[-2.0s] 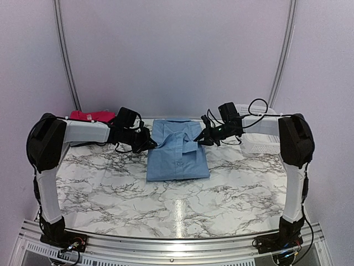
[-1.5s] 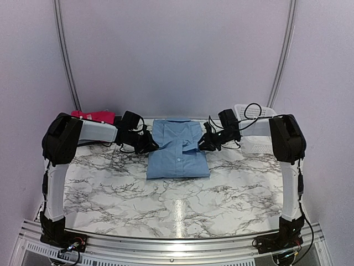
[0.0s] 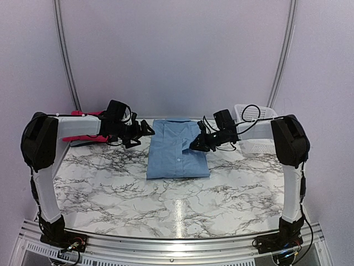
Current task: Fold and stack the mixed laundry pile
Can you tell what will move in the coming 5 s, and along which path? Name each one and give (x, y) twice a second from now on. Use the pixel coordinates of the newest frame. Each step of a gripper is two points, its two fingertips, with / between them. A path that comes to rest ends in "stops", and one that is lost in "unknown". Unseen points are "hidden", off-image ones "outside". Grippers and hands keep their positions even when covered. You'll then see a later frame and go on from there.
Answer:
light blue button-up shirt: (178, 150) (178, 150) (179, 150) (183, 151) (184, 151) (184, 151) (182, 172) (181, 180) stops
robot's left gripper: (141, 143)/(154, 133) (142, 141)/(155, 132) (141, 142)/(154, 132) (141, 142)/(154, 133) (156, 139)/(173, 136) (159, 146)/(177, 147) (139, 146)/(159, 147) (164, 164)/(183, 170) (172, 169)/(190, 178) (166, 168)/(181, 179) (163, 160)/(177, 167)
robot's right gripper: (190, 147)/(191, 148) (182, 150)/(184, 152) (178, 145)/(180, 148) (189, 147)/(192, 150) (188, 144)/(190, 146) (189, 153)/(191, 154) (187, 183)/(190, 184) (204, 165)/(207, 167) (201, 173)/(204, 174) (199, 180)/(202, 181) (190, 176)/(192, 177)

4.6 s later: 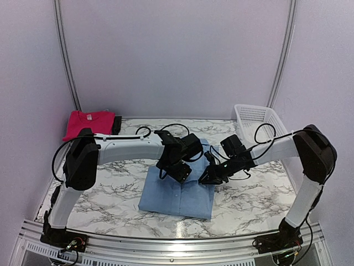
robot's left gripper: (167, 167)/(182, 178) (162, 161)/(175, 168) (173, 167)/(188, 174) (174, 172)/(183, 177) (176, 171)/(176, 171) (173, 167)/(173, 167) (177, 166)/(177, 166) (161, 161)/(177, 164) (137, 167)/(153, 167) (142, 173)/(154, 173) (149, 172)/(152, 172)
robot's right gripper: (199, 181)/(202, 182) (188, 175)/(191, 176) (191, 183)/(194, 184) (191, 182)/(194, 183) (190, 181)/(193, 182) (182, 169)/(185, 171) (178, 171)/(182, 174) (204, 165)/(209, 168) (206, 177)/(211, 179) (204, 176)/(206, 178) (204, 174)/(204, 174)

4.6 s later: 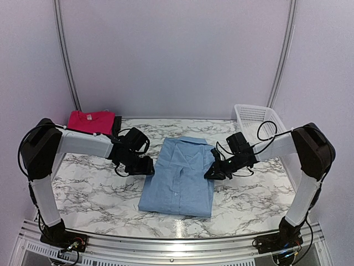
light blue button-up shirt: (181, 179) (181, 179) (182, 179) (181, 178) (173, 168) stops
robot's left gripper: (143, 173)/(154, 172) (150, 172)/(151, 172) (160, 168)/(160, 168) (157, 175)/(157, 175) (143, 166)/(156, 165) (124, 119)/(143, 115) (169, 184)/(184, 182) (170, 198)/(182, 193) (155, 193)/(166, 188) (152, 176)/(168, 189) (160, 190)/(167, 207)
robot's right gripper: (204, 177)/(205, 177) (204, 172)/(204, 172) (209, 173)/(209, 173) (209, 181)/(209, 181) (198, 164)/(202, 165) (209, 117)/(223, 120) (185, 170)/(192, 176) (182, 188)/(187, 195) (187, 190)/(194, 195) (170, 155)/(174, 157) (169, 170)/(171, 171)

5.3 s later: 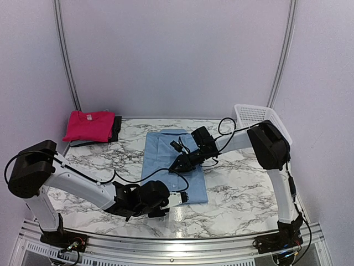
light blue button-up shirt: (173, 169) (174, 177) (174, 189) (173, 201) (170, 209) (170, 200) (168, 195) (168, 194) (168, 194) (170, 191) (172, 189)
robot's left gripper: (167, 195)/(169, 204) (172, 204)/(172, 204) (172, 208)/(172, 208) (163, 189)/(163, 189) (161, 199)/(161, 199) (160, 177)/(160, 177) (161, 170)/(161, 170) (146, 150)/(152, 155) (132, 177)/(140, 175) (143, 174)/(144, 174) (147, 168)/(147, 168)
robot's right gripper: (170, 172)/(172, 173) (170, 173)/(173, 174) (171, 192)/(173, 191) (173, 218)/(174, 217) (172, 163)/(176, 163) (173, 170)/(176, 172) (177, 164)/(181, 166) (193, 156)/(198, 160) (194, 168)/(198, 172) (193, 172)/(193, 172) (200, 166)/(200, 166)

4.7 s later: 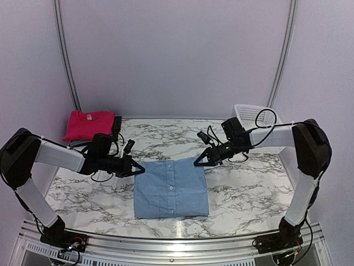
light blue button-up shirt: (171, 188) (173, 189) (174, 188) (172, 181) (169, 181) stops
robot's left gripper: (144, 171)/(144, 171) (151, 168)/(151, 168) (149, 172)/(149, 172) (146, 162)/(146, 162) (134, 162)/(145, 160) (121, 106)/(135, 103) (155, 155)/(167, 148) (155, 162)/(165, 153) (153, 162)/(163, 156) (152, 187)/(162, 180) (153, 195)/(165, 194)
robot's right gripper: (195, 164)/(195, 164) (202, 170)/(202, 170) (197, 172)/(197, 172) (194, 158)/(194, 158) (191, 158)/(198, 159) (205, 105)/(216, 107) (170, 145)/(177, 153) (177, 152)/(182, 161) (173, 154)/(178, 161) (178, 186)/(183, 193) (173, 196)/(179, 202)

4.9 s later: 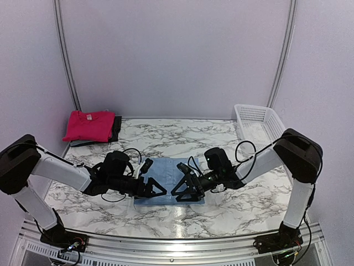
light blue button-up shirt: (169, 182) (169, 182) (169, 182) (169, 182) (169, 182) (169, 183) (169, 185) (187, 184) (215, 179) (243, 167) (202, 177)
robot's left gripper: (155, 194)/(166, 192) (141, 181)/(155, 184) (179, 178)/(184, 190) (201, 197)/(202, 205) (203, 199)/(203, 199) (204, 194)/(204, 194) (203, 196)/(203, 196) (192, 173)/(203, 197) (167, 166)/(185, 183) (124, 159)/(143, 171) (113, 160)/(133, 169)
robot's right gripper: (172, 193)/(178, 199) (184, 188)/(188, 194) (211, 169)/(217, 178) (215, 175)/(222, 184) (212, 176)/(219, 187) (196, 178)/(203, 192) (188, 182)/(190, 188) (195, 184)/(195, 184) (234, 170)/(234, 170) (238, 155)/(238, 155) (159, 193)/(166, 190)

